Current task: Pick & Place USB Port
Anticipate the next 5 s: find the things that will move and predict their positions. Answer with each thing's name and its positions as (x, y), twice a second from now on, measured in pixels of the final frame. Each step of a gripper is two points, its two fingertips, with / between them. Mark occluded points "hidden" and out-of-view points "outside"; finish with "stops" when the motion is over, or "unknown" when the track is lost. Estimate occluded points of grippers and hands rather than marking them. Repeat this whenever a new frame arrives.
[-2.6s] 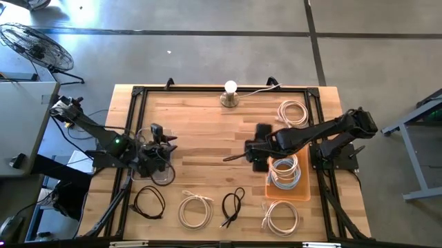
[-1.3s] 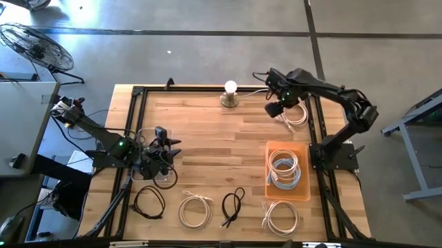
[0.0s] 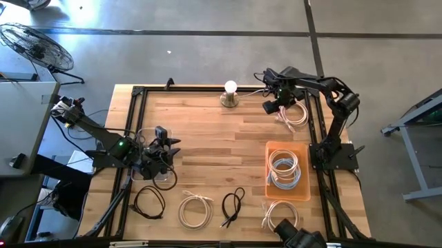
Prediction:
coiled white cable: (292, 114) (293, 113) (293, 112) (294, 109) (294, 103) (291, 96) (284, 109) (279, 136) (280, 156) (282, 164) (284, 165)
robot's right gripper: (279, 113)/(287, 110) (279, 115)/(286, 112) (280, 120)/(287, 116) (284, 113)/(284, 113) (282, 106)/(282, 106) (291, 98)/(291, 98) (289, 117)/(289, 117) (293, 145)/(293, 145) (288, 164)/(288, 164) (288, 171)/(288, 171) (290, 172)/(290, 172)

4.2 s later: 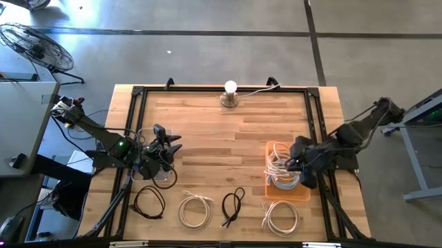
coiled white cable: (280, 163) (283, 164) (284, 167) (284, 169) (285, 172) stops
robot's left gripper: (181, 137)/(182, 144) (182, 138)/(182, 145) (182, 139)/(183, 147) (182, 140)/(183, 147) (183, 142)/(183, 150) (182, 142)/(183, 150) (184, 142)/(184, 150) stops
robot's right gripper: (287, 169)/(287, 169) (290, 170)/(290, 170) (289, 173)/(289, 173) (283, 181)/(283, 181) (278, 179)/(279, 177) (277, 181)/(279, 174) (270, 179)/(271, 169) (254, 175)/(248, 164) (243, 168)/(238, 159) (236, 168)/(230, 161) (232, 167)/(226, 157)

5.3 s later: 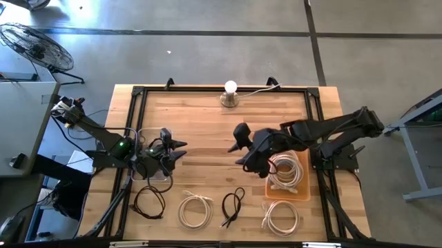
small black cable bundle: (233, 207) (233, 207) (233, 207) (233, 207) (233, 207) (233, 207) (233, 207) (233, 209) (233, 210) (241, 208) (240, 199)
robot's left gripper: (187, 144)/(187, 152) (187, 144)/(187, 152) (187, 145)/(187, 153) (188, 147)/(187, 154) (188, 148)/(187, 156) (191, 151)/(190, 159) (191, 152)/(190, 160) (191, 153)/(190, 161) (191, 155)/(190, 163) stops
robot's right gripper: (235, 163)/(229, 152) (232, 170)/(224, 161) (236, 190)/(229, 184) (236, 195)/(230, 188) (237, 198)/(231, 192) (237, 199)/(232, 192) (236, 201)/(231, 194) (237, 202)/(233, 196) (237, 203)/(233, 197) (236, 202)/(234, 200) (233, 198)/(233, 198)

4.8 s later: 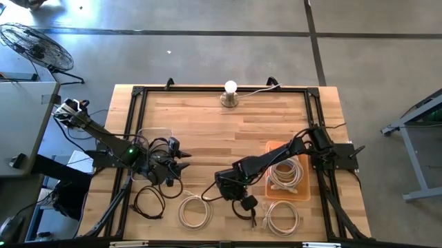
small black cable bundle: (242, 209) (236, 187) (230, 166) (223, 158) (218, 161) (218, 161) (217, 157) (211, 150) (189, 138) (171, 136) (165, 144)
robot's left gripper: (191, 156)/(190, 164) (195, 158)/(193, 166) (202, 167)/(201, 176) (205, 161)/(205, 170) (211, 163)/(209, 172) (210, 165)/(210, 168) (210, 163)/(210, 163) (206, 154)/(206, 154) (183, 145)/(183, 145) (160, 146)/(160, 147) (150, 160)/(150, 160)
robot's right gripper: (234, 201)/(234, 200) (230, 191)/(230, 191) (226, 155)/(226, 155) (218, 159)/(218, 159) (214, 163)/(214, 163) (214, 162)/(214, 162) (217, 160)/(217, 157) (235, 154)/(240, 147) (248, 145)/(256, 137) (247, 147)/(253, 139) (245, 150)/(251, 142)

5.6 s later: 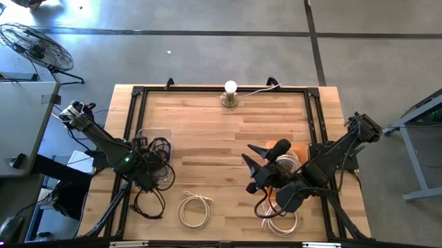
coiled black cable: (148, 203) (148, 203) (148, 203) (148, 203) (148, 203) (148, 203) (148, 203) (149, 203) (149, 203) (155, 200) (174, 193)
robot's left gripper: (148, 156)/(148, 161) (158, 182)/(155, 188) (155, 194)/(151, 200) (162, 195)/(158, 200) (161, 197)/(156, 202) (163, 199)/(159, 204) (161, 200)/(157, 205) (161, 199)/(156, 203) (159, 200)/(159, 201) (164, 196)/(164, 196) (183, 187)/(183, 187)
robot's right gripper: (243, 154)/(248, 146) (245, 152)/(250, 144) (239, 160)/(241, 151) (238, 158)/(241, 150) (238, 160)/(241, 151) (237, 162)/(240, 154) stops

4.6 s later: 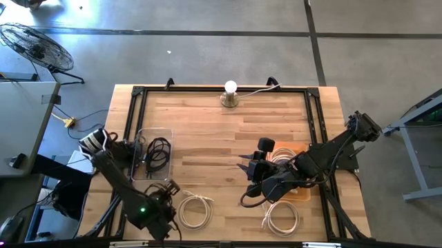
coiled black cable: (156, 199) (177, 190) (185, 169) (186, 145) (176, 135) (158, 151) (153, 161) stops
robot's left gripper: (166, 196)/(166, 196) (184, 182)/(184, 182) (193, 166)/(193, 166) (193, 139)/(193, 139) (178, 124)/(178, 124) (160, 137)/(160, 137) (146, 148)/(146, 148) (146, 147)/(146, 147) (152, 145)/(152, 145) (159, 150)/(159, 150) (156, 151)/(156, 151)

